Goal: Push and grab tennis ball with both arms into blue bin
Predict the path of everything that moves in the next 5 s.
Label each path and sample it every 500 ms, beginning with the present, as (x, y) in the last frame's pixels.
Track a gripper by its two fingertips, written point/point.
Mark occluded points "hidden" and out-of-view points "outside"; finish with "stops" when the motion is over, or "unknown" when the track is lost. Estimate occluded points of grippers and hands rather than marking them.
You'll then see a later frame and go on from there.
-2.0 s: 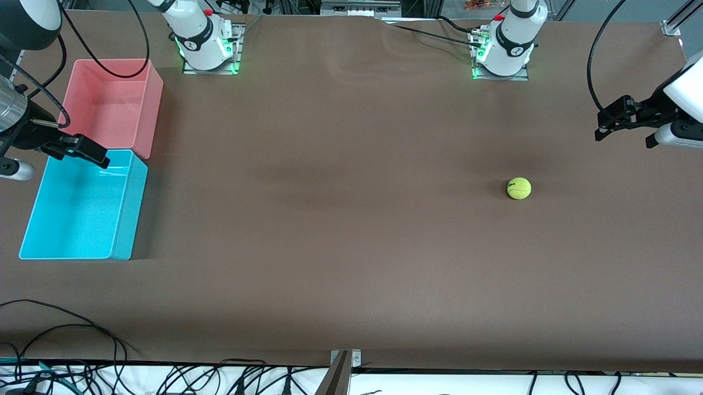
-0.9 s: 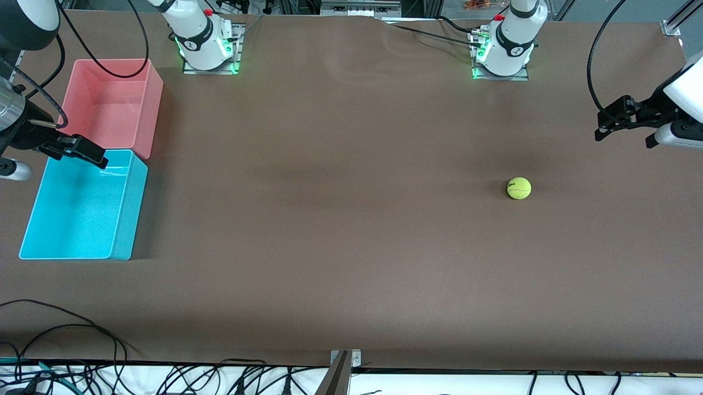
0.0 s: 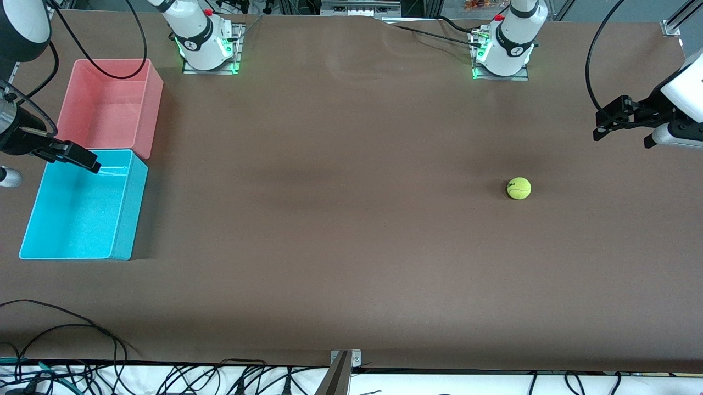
robot's right gripper: (57, 159)/(96, 168) (59, 161)/(98, 170) (62, 161)/(100, 170) (64, 162)/(103, 171) (66, 163)/(105, 172) (67, 165)/(105, 173) (65, 165)/(103, 173) (67, 166)/(105, 175) stops

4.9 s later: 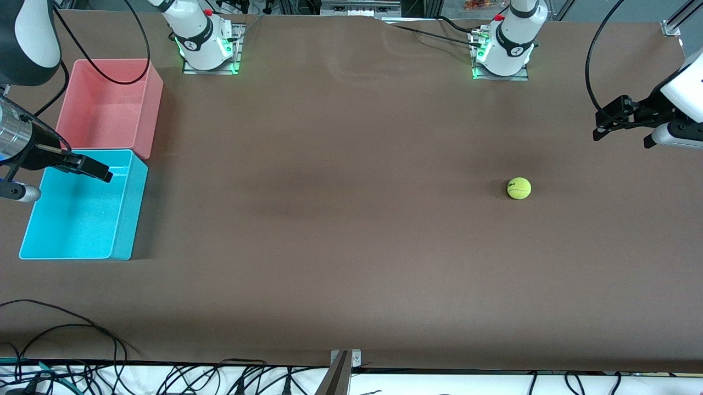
robot's left gripper: (597, 136)/(643, 143) (597, 136)/(643, 143) (597, 134)/(643, 141) (597, 128)/(641, 134) (588, 141)/(631, 147) (588, 164)/(628, 167) (579, 168)/(616, 170) (568, 178)/(604, 180) (553, 186)/(586, 188) (545, 192)/(577, 194) (544, 191)/(563, 193)
robot's right gripper: (71, 169)/(108, 177) (71, 169)/(108, 178) (71, 169)/(108, 178) (71, 169)/(108, 178) (72, 170)/(109, 179) (72, 170)/(109, 179) (74, 171)/(111, 180) (74, 172)/(111, 181) (64, 173)/(102, 182) (41, 172)/(82, 182) (39, 172)/(80, 182)

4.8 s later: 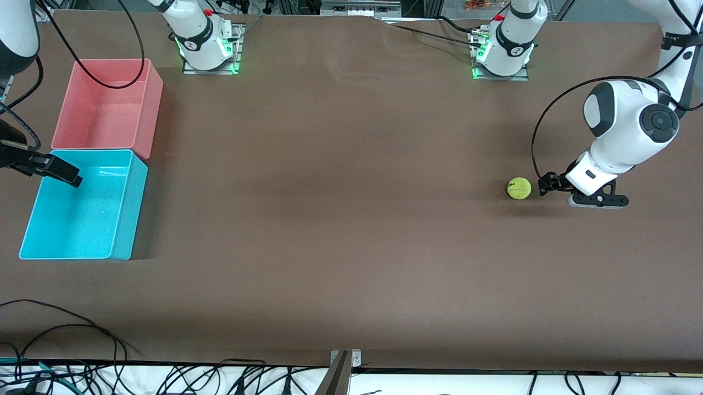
yellow tennis ball: (518, 189) (518, 189) (518, 189) (518, 189) (518, 189) (502, 187) (469, 184) (427, 178) (362, 165) (296, 151) (247, 136)
robot's left gripper: (542, 192)/(570, 194) (548, 190)/(553, 192) (550, 187)/(550, 188) (550, 188)/(551, 188) (544, 192)/(544, 192) (538, 192)/(538, 192) (517, 192)/(517, 192) (474, 194)/(474, 194) (481, 197)/(481, 197) (499, 202)/(500, 203) (532, 199)/(537, 207)

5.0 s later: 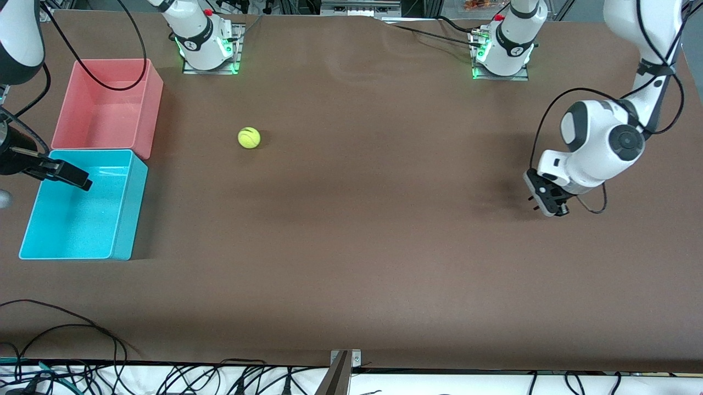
yellow tennis ball: (249, 137) (221, 126) (192, 115) (170, 105) (169, 98) (172, 97) (172, 98) (171, 98) (171, 98) hidden hidden
robot's left gripper: (530, 200)/(534, 207) (553, 189)/(571, 213) (561, 188)/(581, 214) (561, 188)/(581, 214) (561, 188)/(582, 214) (572, 186)/(596, 212) (578, 183)/(605, 209) (584, 175)/(615, 199) (601, 148)/(638, 170) (608, 122)/(650, 138) (596, 107)/(641, 120)
robot's right gripper: (47, 176)/(87, 186) (74, 181)/(113, 188) (100, 178)/(138, 181) (112, 183)/(149, 172) (130, 184)/(161, 164) (140, 169)/(166, 146) (142, 154)/(165, 132) (155, 146)/(176, 125) (173, 135)/(193, 113) (182, 129)/(200, 107) (188, 124)/(205, 103)

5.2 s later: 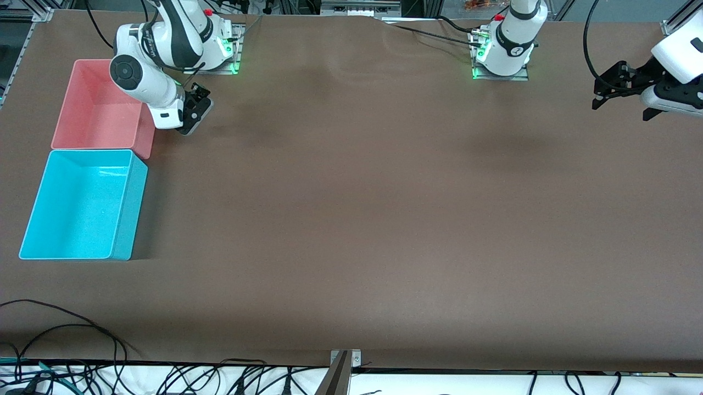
yellow tennis ball: hidden hidden hidden (171, 98) (170, 97) (169, 97) (169, 97) (169, 99) (167, 103) (166, 108) (179, 121)
robot's left gripper: (596, 106)/(642, 116) (586, 115)/(632, 119) (582, 132)/(626, 137) stops
robot's right gripper: (189, 124)/(206, 102) (193, 125)/(206, 102) (181, 123)/(192, 99) (166, 122)/(175, 98) (166, 120)/(174, 96) (167, 112)/(175, 88) (167, 111)/(174, 87) (172, 109)/(176, 93) (172, 109)/(176, 94) (170, 117)/(175, 103) (182, 131)/(189, 116)

